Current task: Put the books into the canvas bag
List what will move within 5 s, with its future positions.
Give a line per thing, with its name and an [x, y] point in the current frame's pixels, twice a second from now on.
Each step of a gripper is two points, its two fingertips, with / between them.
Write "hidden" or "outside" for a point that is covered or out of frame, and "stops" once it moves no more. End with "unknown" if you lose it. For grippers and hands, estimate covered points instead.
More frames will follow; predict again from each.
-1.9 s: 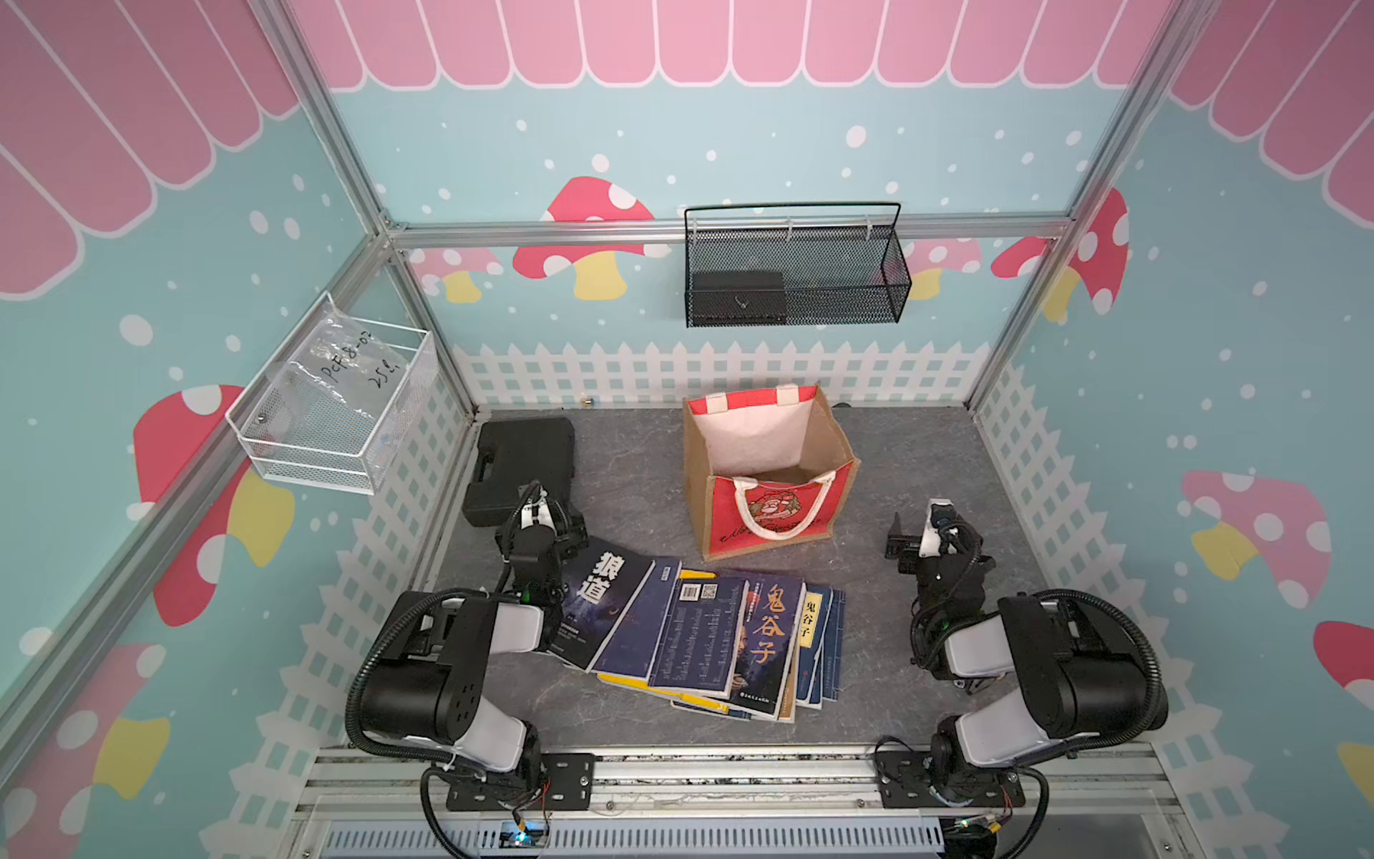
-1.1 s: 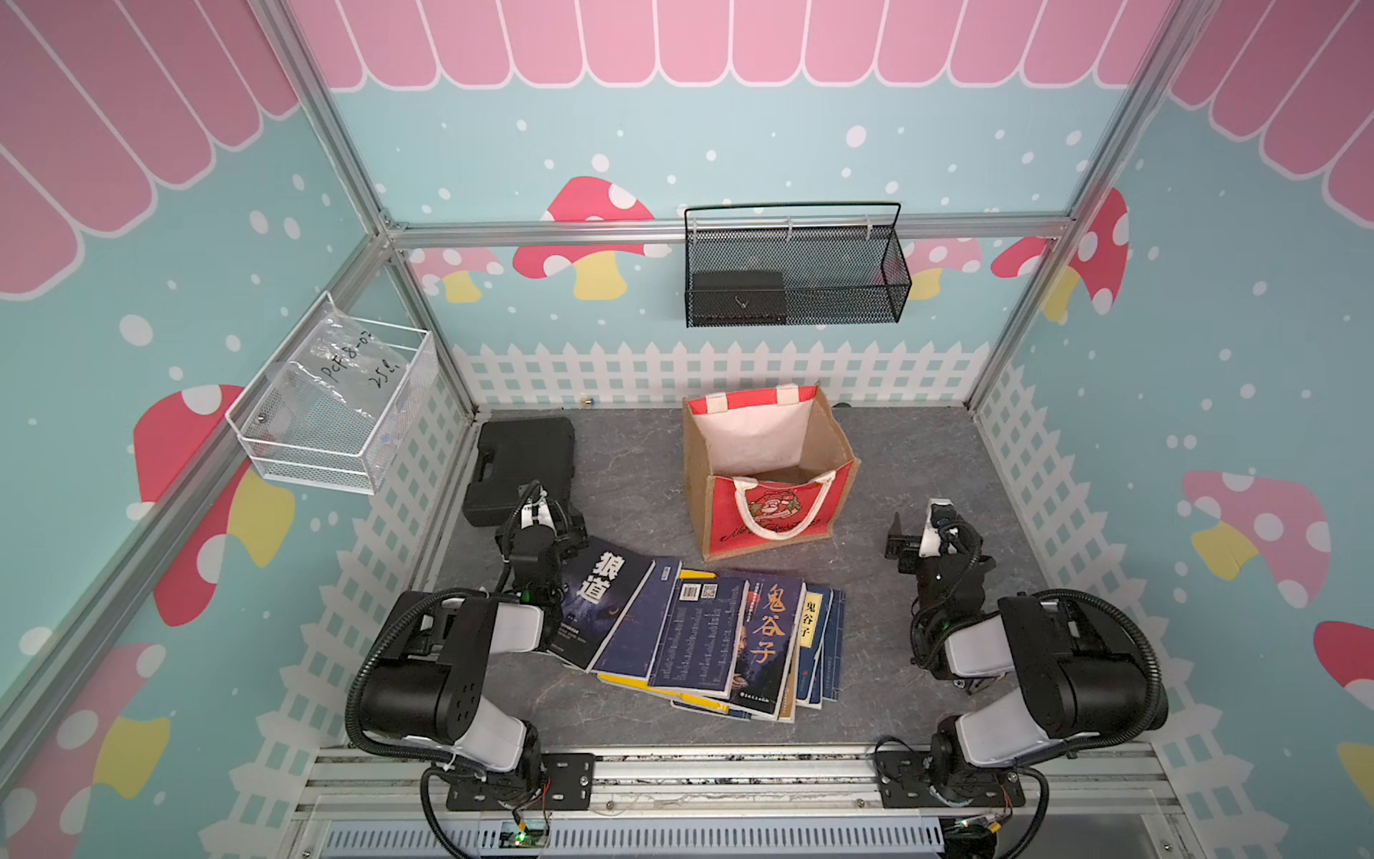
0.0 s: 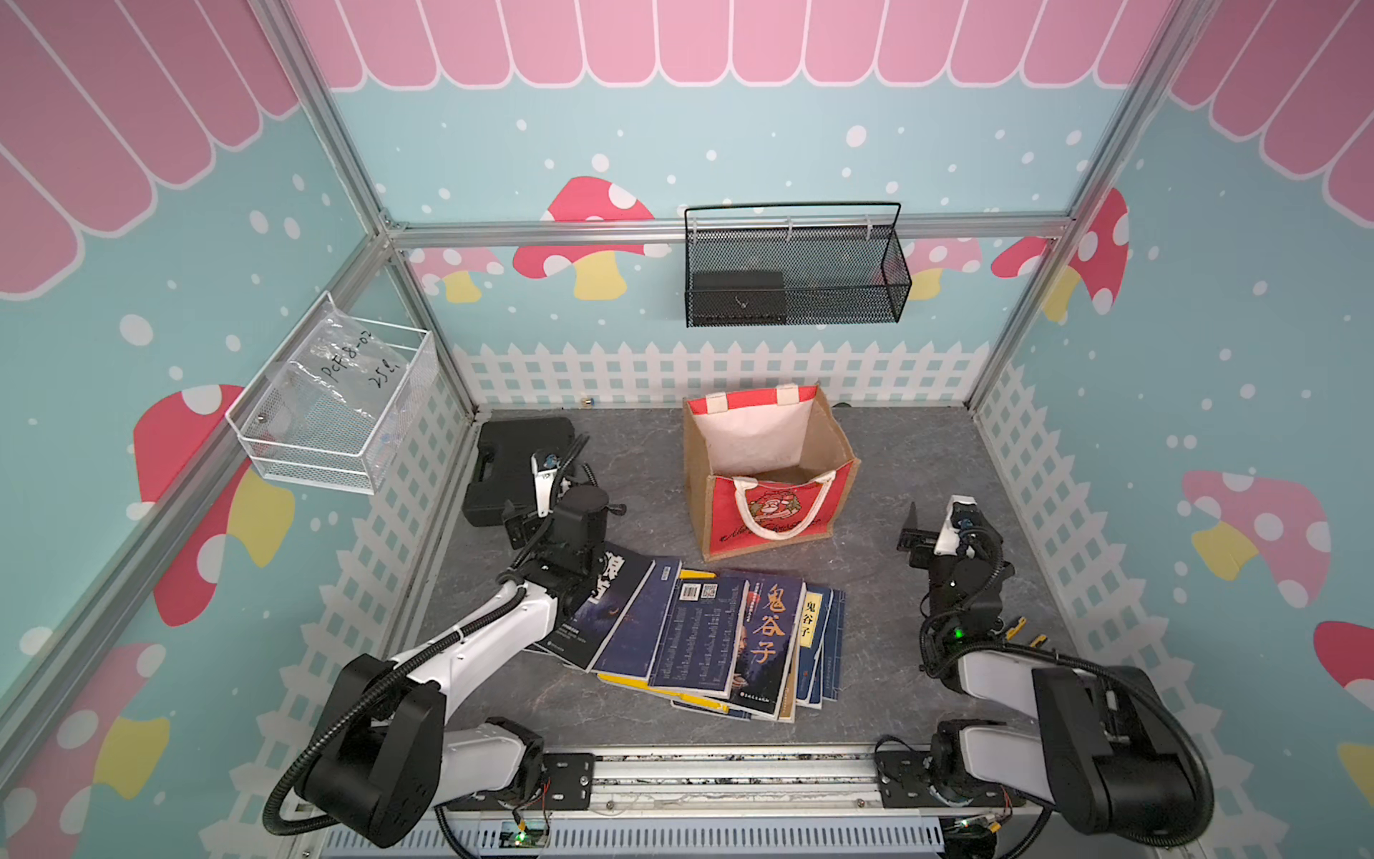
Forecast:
robot's left gripper: [509, 502]/[565, 480] [540, 534]/[595, 515] [634, 573]/[685, 570] [662, 600]/[710, 601] [670, 590]/[717, 591] [684, 584]/[729, 586] [689, 580]/[733, 582] [691, 577]/[736, 579] stops
robot's right gripper: [914, 505]/[975, 513] [864, 484]/[923, 480] [785, 588]/[820, 572] [773, 611]/[803, 603] [771, 614]/[804, 608] [768, 606]/[801, 598] [763, 590]/[794, 577] [764, 585]/[797, 572] [758, 598]/[791, 586] [757, 600]/[790, 585] [747, 604]/[783, 585]

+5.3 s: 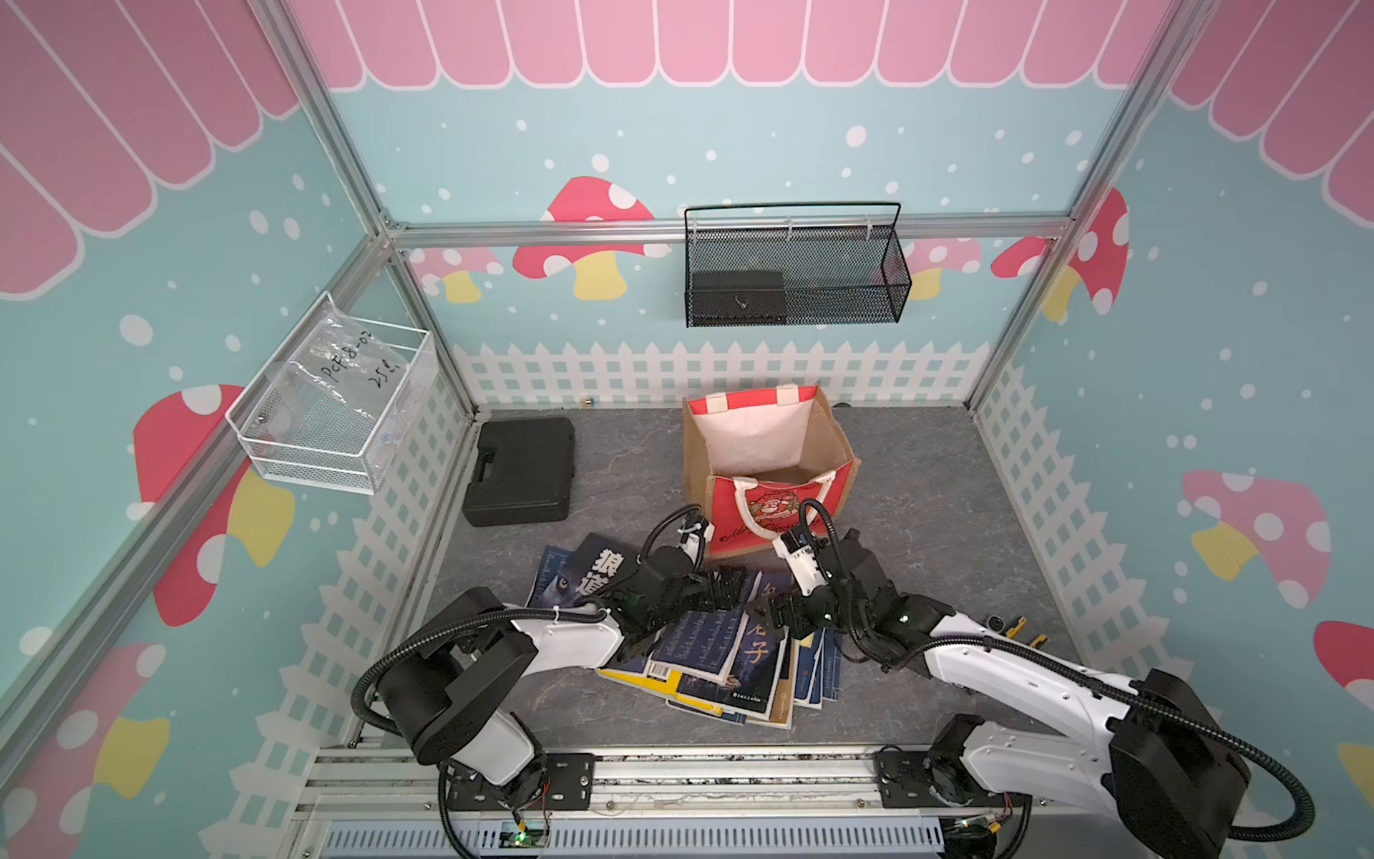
navy book with portrait and gold title: [739, 638] [739, 641] [739, 644] [739, 644] [740, 644] [741, 642] [768, 595] [763, 592] [746, 610] [743, 614] [744, 601]
robot's left gripper: [701, 570]/[746, 573] [704, 568]/[748, 571] [707, 569]/[751, 573] [708, 568]/[752, 572] [708, 568]/[752, 572] [706, 568]/[750, 572] [694, 537]/[741, 552] [690, 482]/[733, 514] [715, 512]/[742, 561] [721, 536]/[740, 584] [714, 554]/[731, 606]
robot's right gripper: [746, 608]/[783, 588] [744, 613]/[783, 590] [755, 622]/[797, 602] [761, 657]/[794, 641] [754, 662]/[785, 650] [767, 628]/[771, 628] [795, 577]/[801, 575] [784, 568]/[788, 561] [758, 592]/[757, 583] [759, 592]/[757, 583] [762, 576]/[760, 567]

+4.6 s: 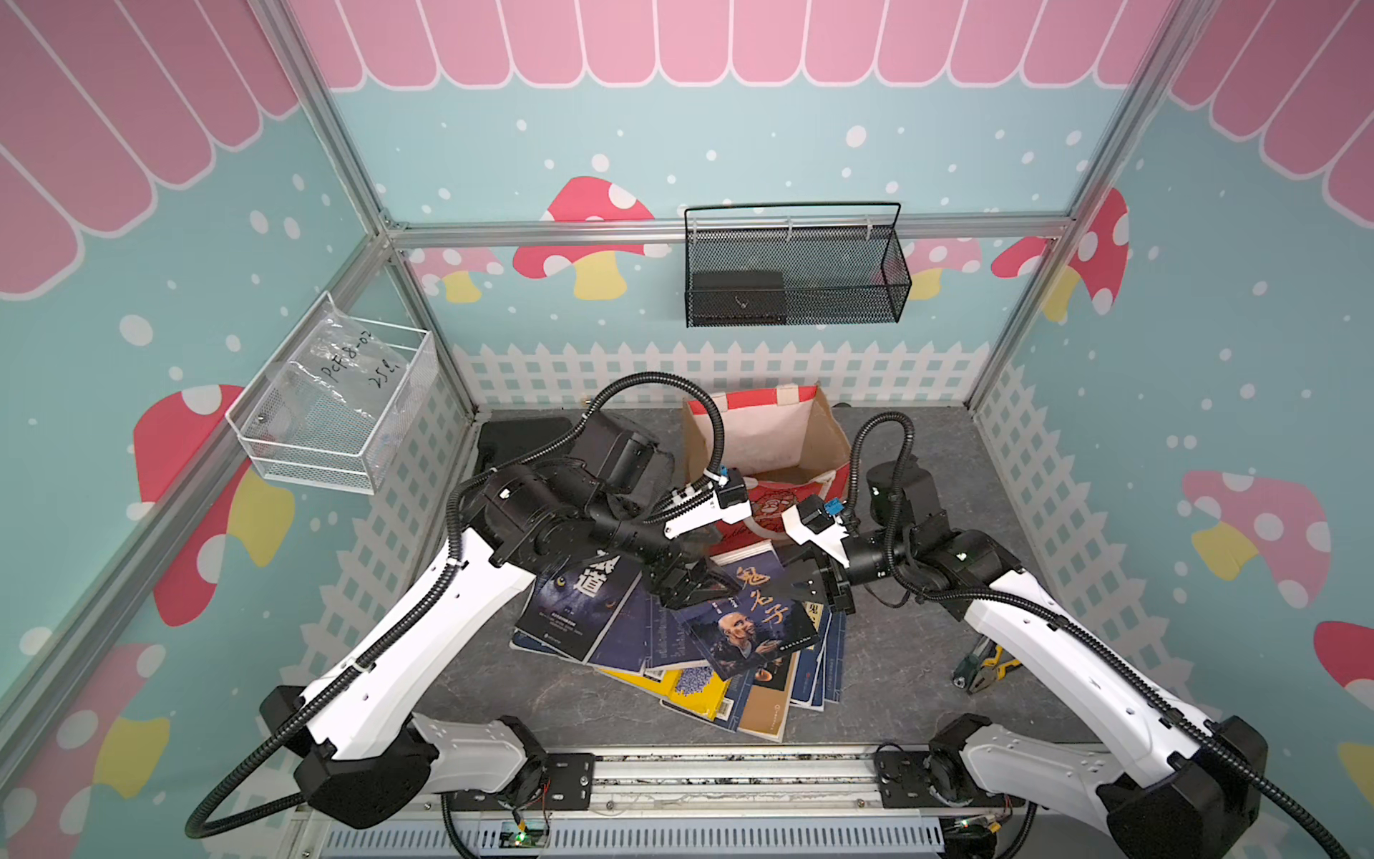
navy book with portrait and gold title: [745, 610] [743, 599] [741, 595] [734, 543] [749, 404] [735, 425] [722, 443] [724, 454] stops
robot's left gripper: [720, 540]/[736, 591] [710, 538]/[733, 589] [735, 529]/[748, 559] [734, 517]/[738, 523] [736, 368]/[744, 370] [718, 377]/[726, 377] [713, 392]/[721, 392] [713, 410]/[721, 411] [726, 418]/[733, 419] [725, 428]/[732, 429] [711, 428]/[717, 428]
robot's right gripper: [761, 589]/[759, 580] [761, 576]/[759, 567] [762, 574]/[760, 565] [766, 561]/[772, 507] [822, 468]/[872, 443] [833, 436]/[890, 424] [827, 422]/[858, 415] [834, 429]/[836, 429] [848, 455]/[851, 455] stops

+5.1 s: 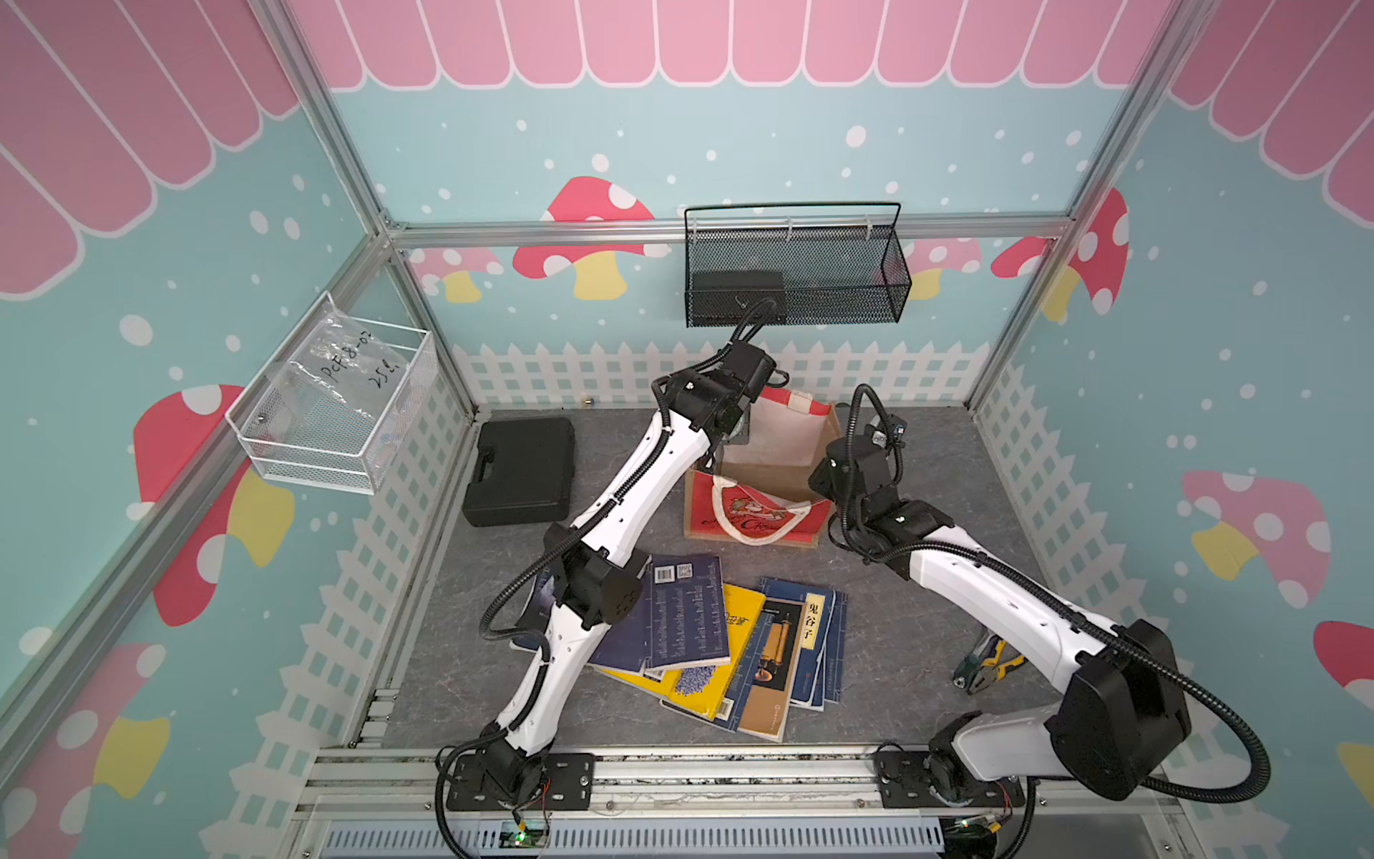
navy book with portrait and gold title: [721, 453] [719, 453] [719, 455] [719, 455] [721, 455] [739, 456] [758, 457] hidden [773, 481] stops
robot's left gripper: [708, 423]/[714, 423] [710, 424]/[716, 425] [709, 427]/[715, 427] [708, 421]/[723, 421] [708, 418]/[732, 419] [705, 417]/[739, 418] [711, 417]/[735, 417] [738, 418]/[776, 418] [684, 478]/[737, 483] [634, 580]/[684, 578] [643, 603]/[689, 593]
robot's right gripper: [836, 459]/[839, 461] [817, 448]/[843, 464] [818, 427]/[871, 450] [824, 423]/[880, 442] [819, 432]/[875, 448] [817, 436]/[873, 451] [816, 437]/[871, 452] [802, 442]/[857, 449] [745, 547]/[786, 522] [695, 619]/[731, 592] [686, 606]/[725, 585]

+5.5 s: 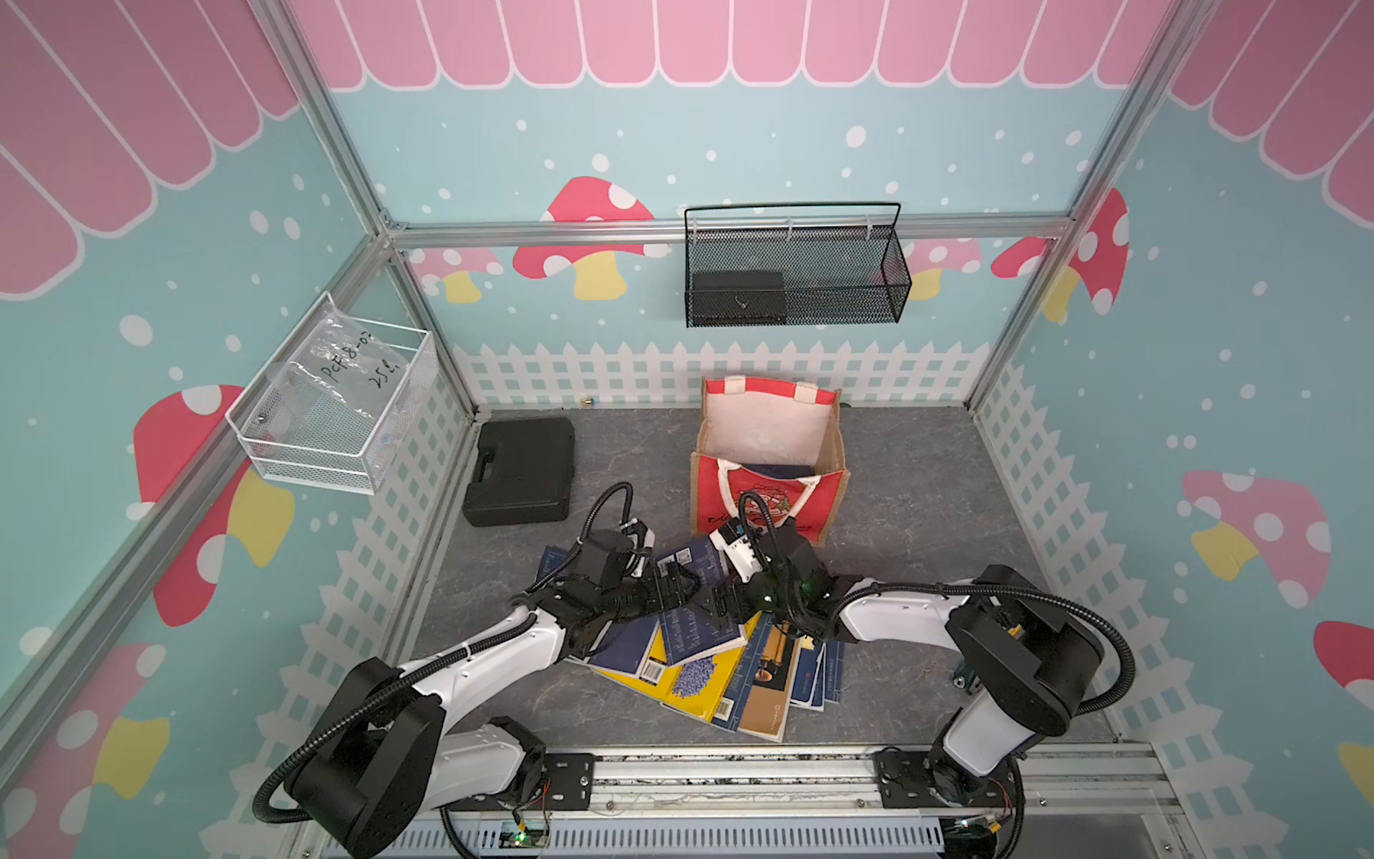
blue book with QR codes: [696, 601] [700, 617] [710, 609] [724, 631] [715, 638] [708, 603] [753, 464] [772, 416] [761, 430] [763, 460] [765, 478]
robot's left gripper: [660, 595]/[700, 582] [676, 591]/[710, 581] [702, 579]/[704, 578] [749, 586]/[751, 588] [740, 603]/[742, 606] [713, 576]/[733, 600] [590, 518]/[643, 526] [575, 519]/[631, 525] [571, 518]/[628, 524] [560, 519]/[619, 523] [570, 525]/[627, 527]
robot's right gripper: [686, 602]/[716, 581] [710, 590]/[726, 578] [729, 587]/[748, 569] [741, 574]/[760, 529] [752, 617]/[758, 576] [754, 584]/[754, 580] [789, 420]/[792, 420] [813, 406]/[816, 408] [788, 434]/[791, 437] [766, 425]/[779, 432] [733, 425]/[775, 426]

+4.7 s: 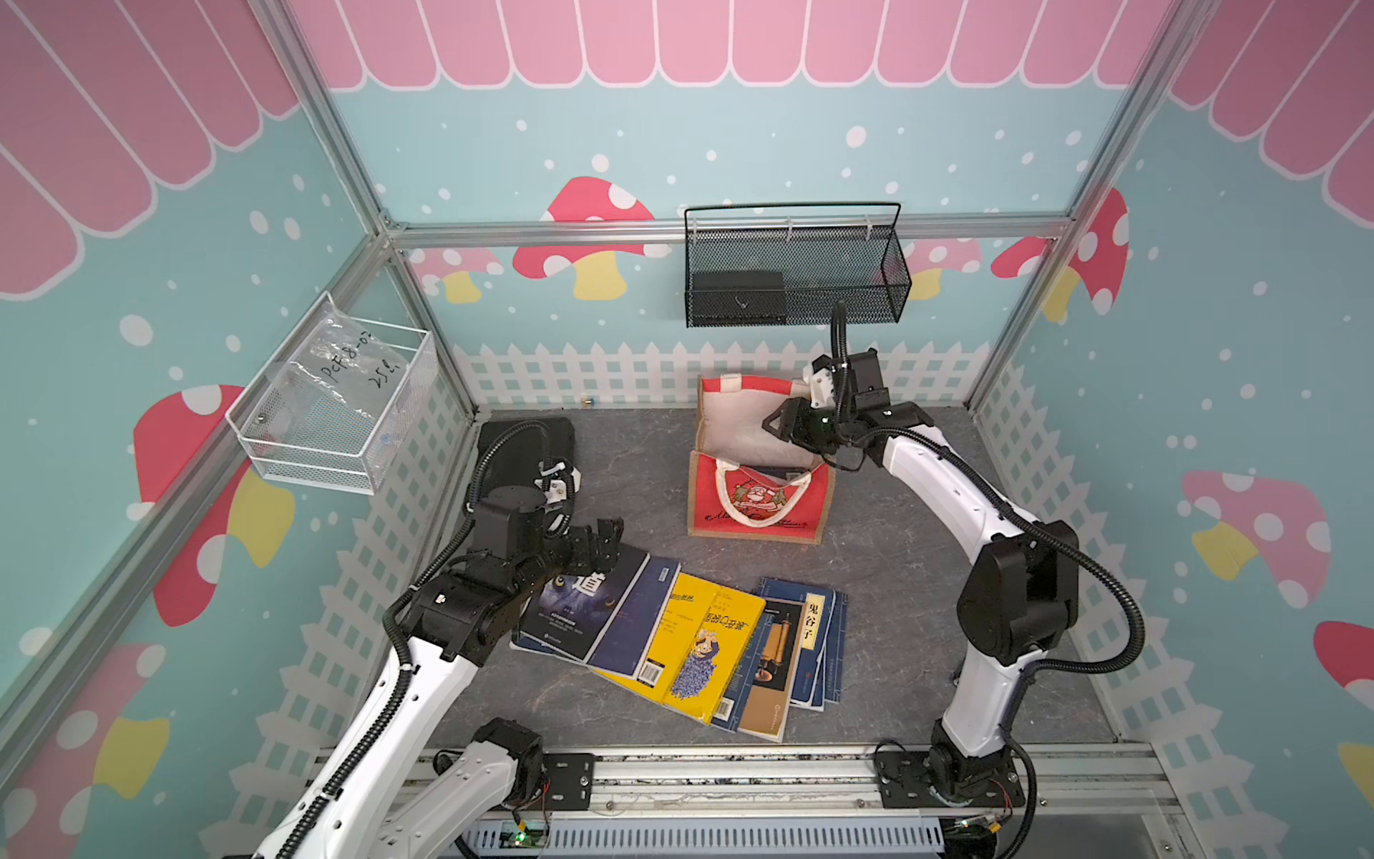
black book with white title: [584, 595] [584, 595] [584, 595] [584, 595] [583, 595] [588, 599] [608, 607] [634, 609] [646, 608] [658, 610] [674, 610]
plain navy book: [629, 612] [629, 612] [629, 612] [629, 612] [629, 612] [629, 612] [632, 613] [639, 614] [648, 614] [657, 614] [670, 614]
robot's left gripper: [562, 519]/[620, 524] [583, 535]/[637, 532] [604, 573]/[655, 560] [564, 561]/[612, 536] [559, 559]/[604, 532] [553, 566]/[596, 537] [568, 591]/[611, 561] [601, 601]/[644, 573] [615, 604]/[654, 577] [622, 608]/[661, 581] [636, 608]/[677, 584]
robot's right gripper: [764, 423]/[785, 432] [707, 454]/[752, 438] [724, 606]/[763, 580] [693, 633]/[730, 604] [694, 638]/[730, 609] [697, 643]/[733, 614] [673, 630]/[709, 602] [665, 613]/[703, 593] [667, 611]/[702, 593] [680, 609]/[706, 596] [701, 612]/[721, 603]

